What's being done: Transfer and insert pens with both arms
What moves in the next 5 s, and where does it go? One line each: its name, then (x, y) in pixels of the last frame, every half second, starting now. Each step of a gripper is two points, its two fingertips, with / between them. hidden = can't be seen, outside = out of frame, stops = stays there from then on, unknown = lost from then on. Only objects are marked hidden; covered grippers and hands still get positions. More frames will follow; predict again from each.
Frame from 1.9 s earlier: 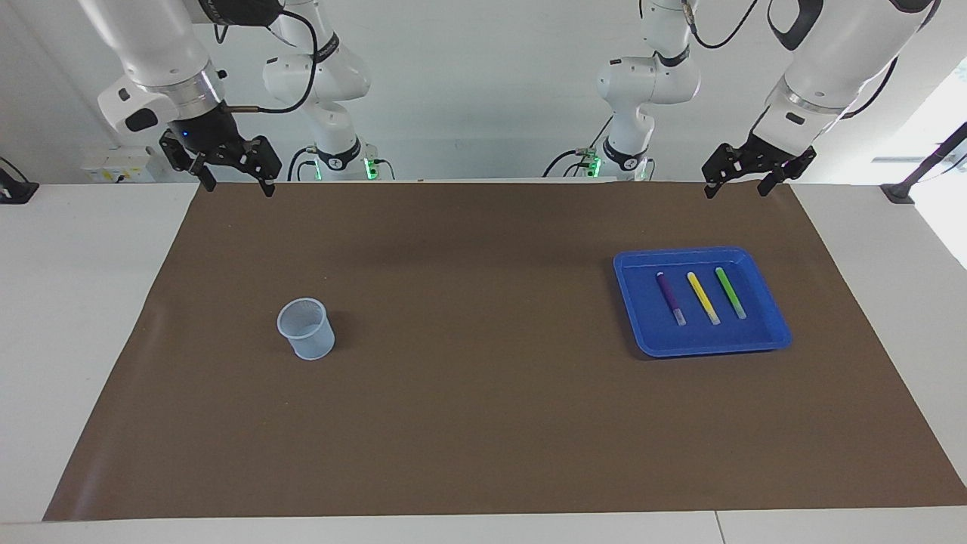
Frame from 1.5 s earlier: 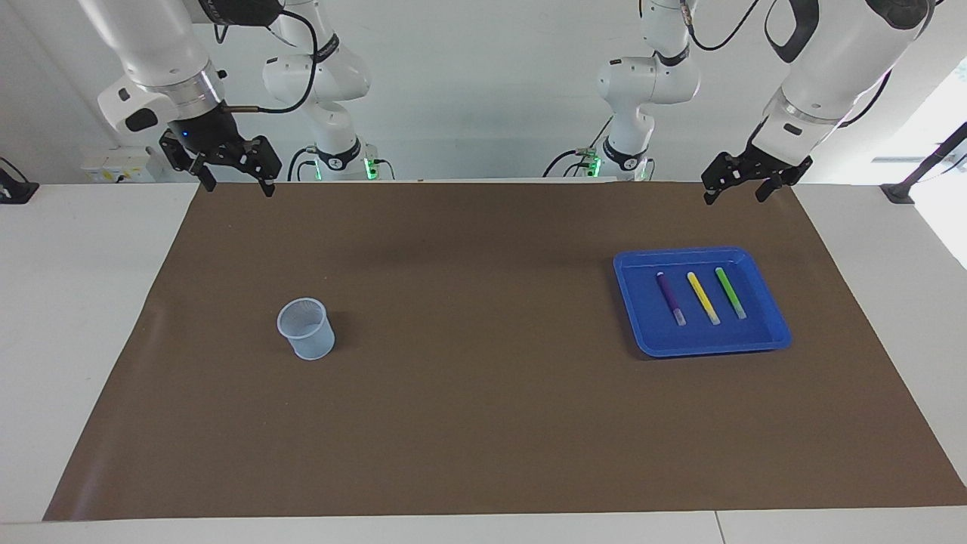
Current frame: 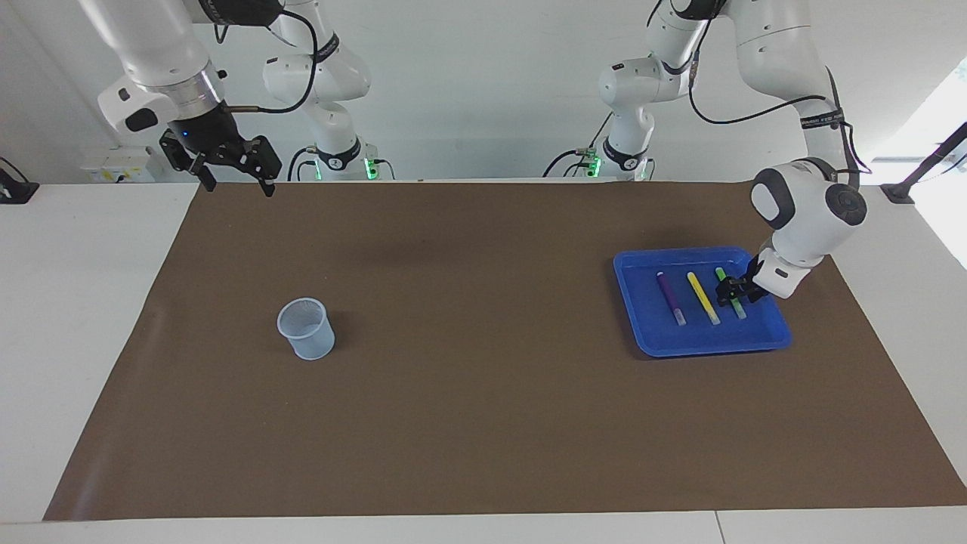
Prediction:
green pen: (730, 293) (730, 293) (730, 293) (729, 293) (733, 288) (728, 271) (681, 239) (612, 203) (559, 189) (507, 190) (492, 189)
robot's left gripper: (723, 305)/(752, 301) (724, 305)/(751, 301) (729, 305)/(742, 303) (733, 304)/(739, 304) (740, 302)/(746, 300) (742, 285)/(747, 283) (679, 249)/(682, 245) (613, 213)/(614, 207) (564, 199)/(565, 193) (513, 204)/(512, 197) (498, 200)/(497, 193)
robot's right gripper: (213, 187)/(268, 192) (213, 187)/(268, 192) (213, 187)/(268, 192) (213, 187)/(268, 192) (213, 187)/(268, 192) (213, 187)/(268, 192) (214, 186)/(269, 191) (250, 188)/(303, 186) (306, 185)/(352, 173) (397, 174)/(443, 162) (434, 185)/(481, 171)

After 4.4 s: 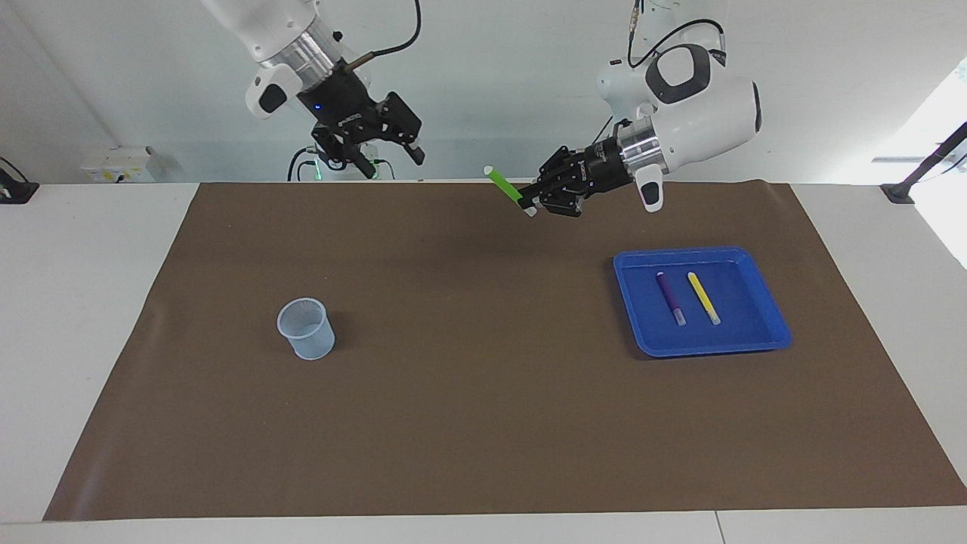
green pen: (511, 190) (496, 189) (485, 187) (482, 186) (483, 187) (480, 188) (477, 192) (429, 219) (331, 256) (277, 283) (281, 299)
robot's left gripper: (523, 203)/(522, 197) (500, 200)/(499, 194) (496, 199)/(494, 192) (494, 198)/(493, 191) (493, 199)/(492, 193) (492, 199)/(491, 193) (492, 198)/(491, 195) (492, 206)/(487, 187) (519, 223)/(504, 183) (567, 247)/(559, 212) (658, 265)/(652, 233)
robot's right gripper: (373, 174)/(419, 161) (430, 185)/(477, 171) (442, 183)/(489, 169) (453, 186)/(483, 178) (461, 181)/(486, 174) (462, 184)/(480, 179) (463, 185)/(473, 183) (430, 204)/(439, 201) (314, 252)/(323, 250) (263, 276)/(272, 273) (271, 297)/(281, 294)

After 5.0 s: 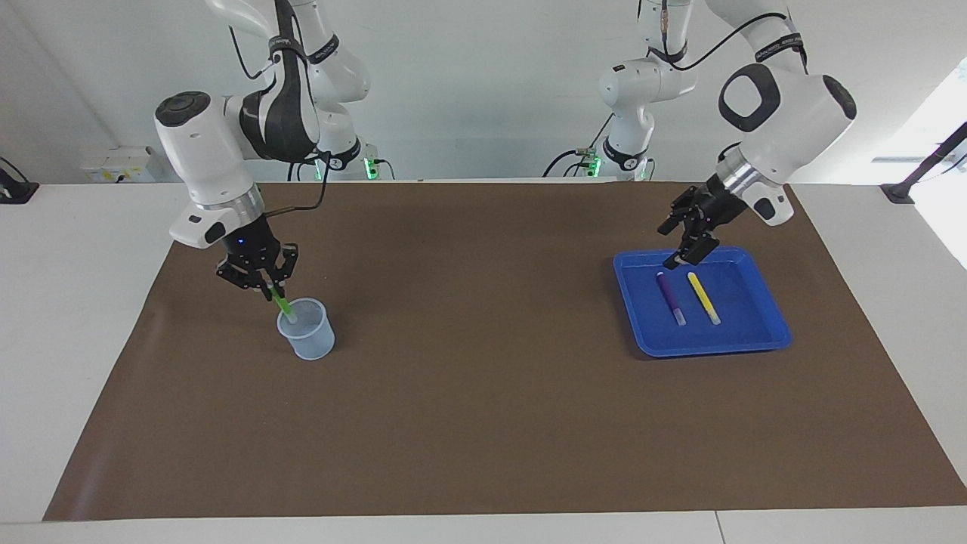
green pen: (281, 301) (285, 307) (293, 313) (295, 314) (298, 313) (304, 315) stops
yellow pen: (703, 298) (703, 298) (703, 298) (703, 298) (703, 298) (703, 298) (710, 294) (721, 287) (710, 273) (679, 254) (577, 213)
robot's left gripper: (665, 266)/(659, 234) (707, 270)/(719, 248) (713, 295)/(744, 283) (702, 309)/(735, 302) (699, 308)/(726, 302) (701, 306)/(716, 303) (707, 306)/(713, 304) (725, 293)/(732, 291) (716, 279)/(720, 275) (668, 255)/(668, 249) (578, 220)/(578, 213)
robot's right gripper: (271, 298)/(281, 295) (280, 307)/(289, 305) (285, 313)/(294, 311) (286, 312)/(296, 310) (267, 315)/(307, 303) (242, 311)/(294, 301) (216, 269)/(271, 265) (210, 222)/(265, 223) (225, 215)/(280, 216) (221, 211)/(277, 212) (220, 203)/(276, 204)

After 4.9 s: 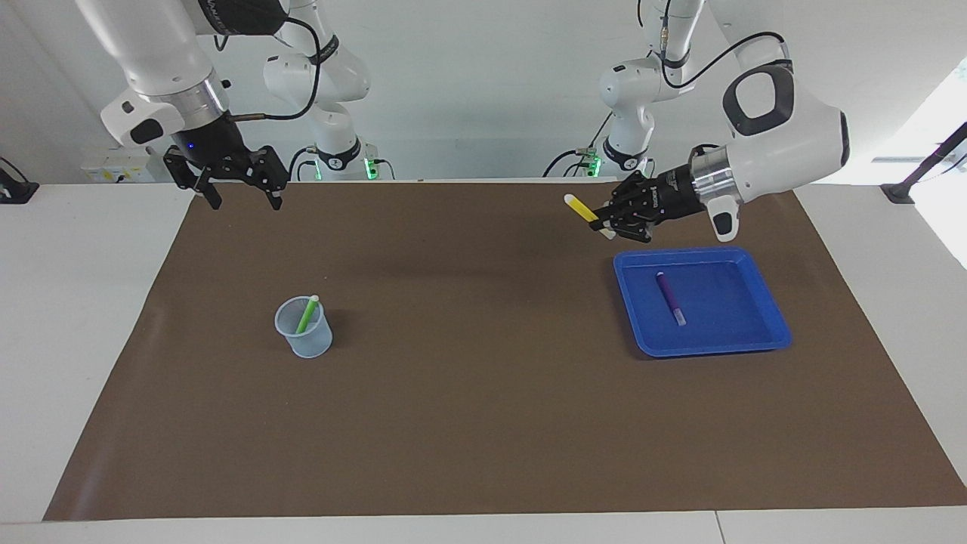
yellow pen: (589, 216) (526, 202) (484, 195) (482, 194) (482, 195) (479, 198) (478, 198) (448, 209) (395, 230) (342, 251) (284, 282)
robot's left gripper: (596, 227)/(596, 220) (530, 211)/(529, 203) (487, 204)/(487, 196) (485, 202)/(484, 194) (485, 204)/(484, 197) (482, 205)/(481, 198) (483, 206)/(482, 199) (481, 207)/(480, 199) (493, 215)/(484, 179) (508, 224)/(496, 183) (537, 246)/(532, 213)
robot's right gripper: (219, 204)/(276, 205) (217, 190)/(274, 191) (278, 185)/(331, 178) (376, 173)/(426, 160) (423, 187)/(471, 172) (438, 191)/(484, 177) (454, 191)/(474, 185) (461, 189)/(471, 186) (399, 220)/(409, 217) (308, 250)/(318, 248) (266, 271)/(275, 269)

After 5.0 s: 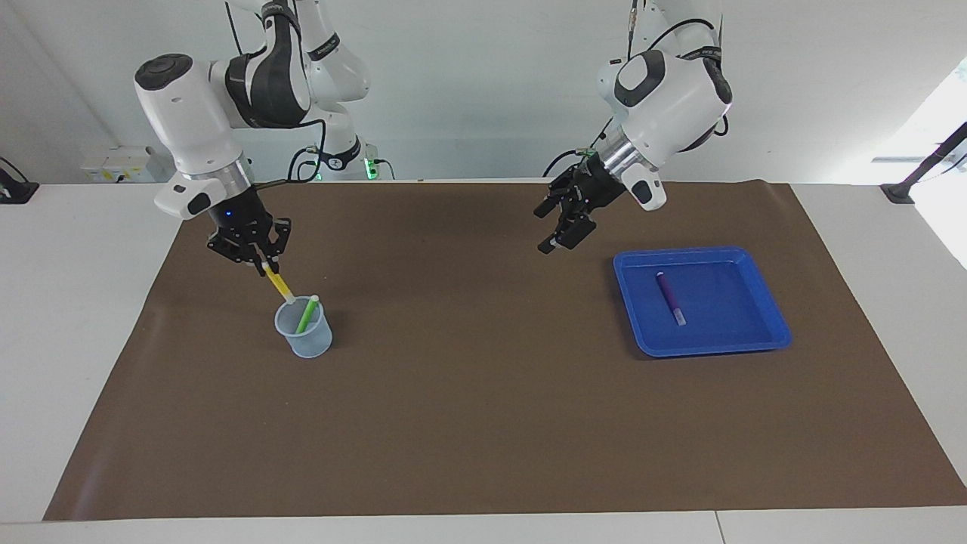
yellow pen: (280, 284) (285, 298) (296, 305) (308, 314) stops
purple pen: (671, 298) (671, 298) (671, 298) (671, 298) (671, 298) (671, 298) (671, 298) (672, 298) (674, 296) (667, 277) (659, 257)
robot's left gripper: (542, 248)/(537, 216) (616, 268)/(620, 240) (672, 275)/(687, 253) (695, 286)/(724, 273) (673, 305)/(708, 295) (661, 308)/(696, 303) (661, 307)/(692, 305) (669, 308)/(682, 307) (674, 308)/(681, 307) (688, 293)/(694, 291) (657, 262)/(659, 258)
robot's right gripper: (265, 273)/(275, 271) (271, 288)/(280, 286) (259, 290)/(292, 283) (237, 288)/(287, 279) (205, 246)/(259, 244) (199, 214)/(253, 218) (211, 213)/(265, 217) (219, 213)/(274, 217) (221, 211)/(275, 215) (222, 211)/(276, 215) (255, 212)/(306, 210)

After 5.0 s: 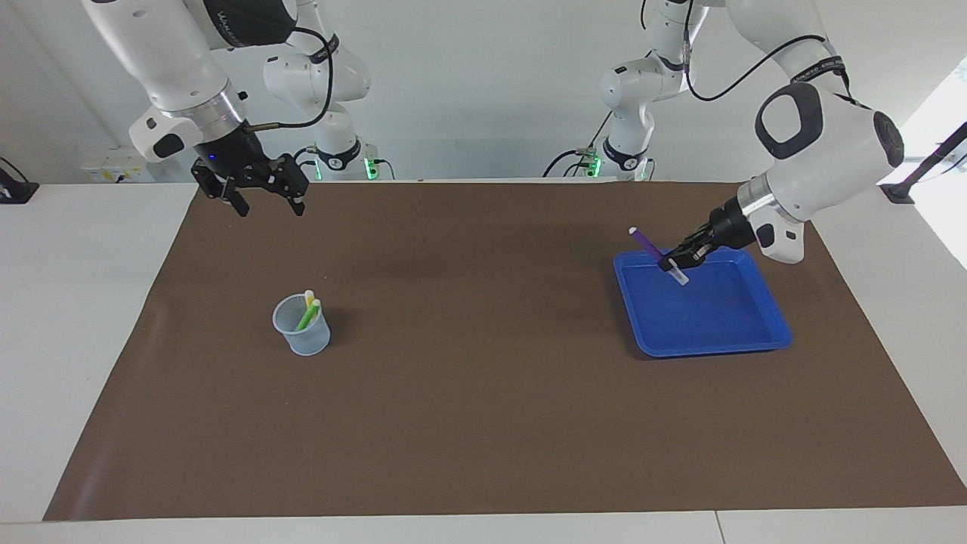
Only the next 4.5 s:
purple pen: (659, 255) (575, 209) (535, 193) (488, 204) (489, 207) (487, 210) (482, 213) (411, 244) (309, 287) (280, 301)
robot's left gripper: (652, 259)/(654, 254) (575, 217)/(575, 210) (505, 209)/(505, 202) (496, 215)/(494, 207) (497, 218)/(495, 210) (495, 218)/(493, 211) (494, 221)/(491, 211) (507, 232)/(494, 192) (521, 239)/(506, 200) (593, 267)/(565, 227)
robot's right gripper: (261, 212)/(311, 208) (354, 217)/(395, 204) (433, 213)/(472, 201) (445, 215)/(489, 202) (444, 207)/(487, 193) (467, 205)/(477, 201) (464, 208)/(473, 204) (385, 251)/(394, 249) (276, 285)/(286, 282) (270, 300)/(280, 298)

